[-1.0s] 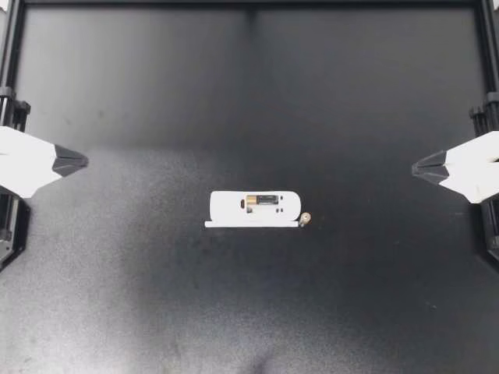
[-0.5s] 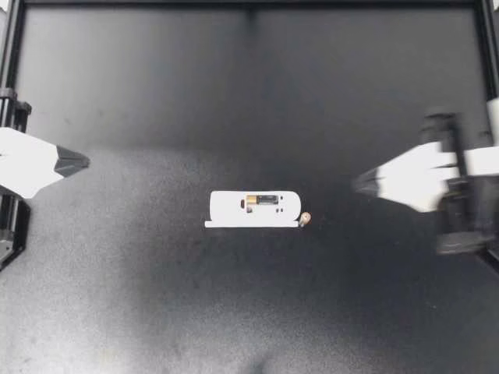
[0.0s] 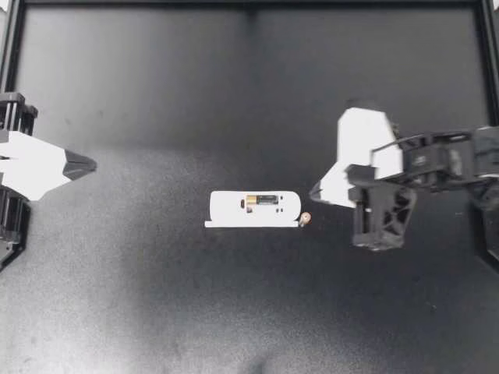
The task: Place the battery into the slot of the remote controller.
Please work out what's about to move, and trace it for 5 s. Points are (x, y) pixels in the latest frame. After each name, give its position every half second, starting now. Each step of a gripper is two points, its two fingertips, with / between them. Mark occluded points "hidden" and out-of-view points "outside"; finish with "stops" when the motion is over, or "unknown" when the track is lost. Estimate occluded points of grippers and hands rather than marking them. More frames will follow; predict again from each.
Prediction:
black and copper battery: (304, 220) (304, 220) (304, 220) (304, 220) (304, 220) (303, 218) (298, 214) (288, 211) (278, 207) (270, 206) (266, 207)
robot's left gripper: (76, 164)/(76, 164) (78, 167)/(78, 167) (78, 168)/(78, 168) (80, 168)/(80, 169) (82, 170)/(82, 170) (82, 170)/(82, 170) (116, 178)/(116, 178) (184, 186)/(184, 186) (207, 195)/(207, 195) (209, 200)/(209, 200) (210, 200)/(210, 200)
robot's right gripper: (321, 192)/(321, 192) (316, 211)/(317, 191) (309, 225)/(310, 189) (309, 230)/(311, 195) (308, 228)/(309, 199) (308, 221)/(309, 207) (303, 215)/(303, 202) (294, 203)/(295, 190) (290, 204)/(291, 191) (285, 207)/(286, 195) (282, 209)/(283, 197)

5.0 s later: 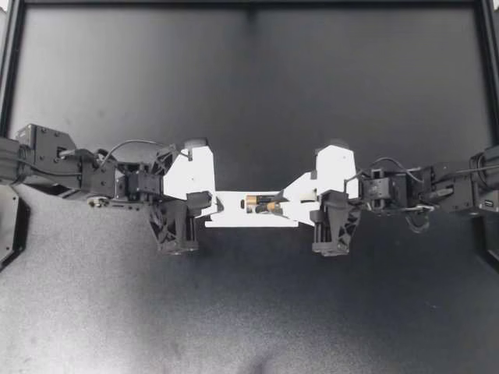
robot's left gripper: (210, 200)/(210, 200) (210, 200)/(210, 200) (210, 200)/(210, 200) (210, 200)/(210, 200) (210, 200)/(210, 200) (210, 200)/(210, 200) (210, 200)/(210, 200) (210, 200)/(210, 200) (210, 200)/(210, 200) (221, 196)/(221, 196) (253, 194)/(253, 194)
robot's right gripper: (282, 209)/(283, 197) (282, 211)/(283, 199) (283, 215)/(285, 194) (275, 222)/(281, 191) (291, 196)/(296, 195) (298, 203)/(300, 203) (292, 201)/(294, 202) (285, 200)/(287, 200) (284, 205)/(286, 205) (290, 200)/(291, 199) (317, 189)/(319, 188)

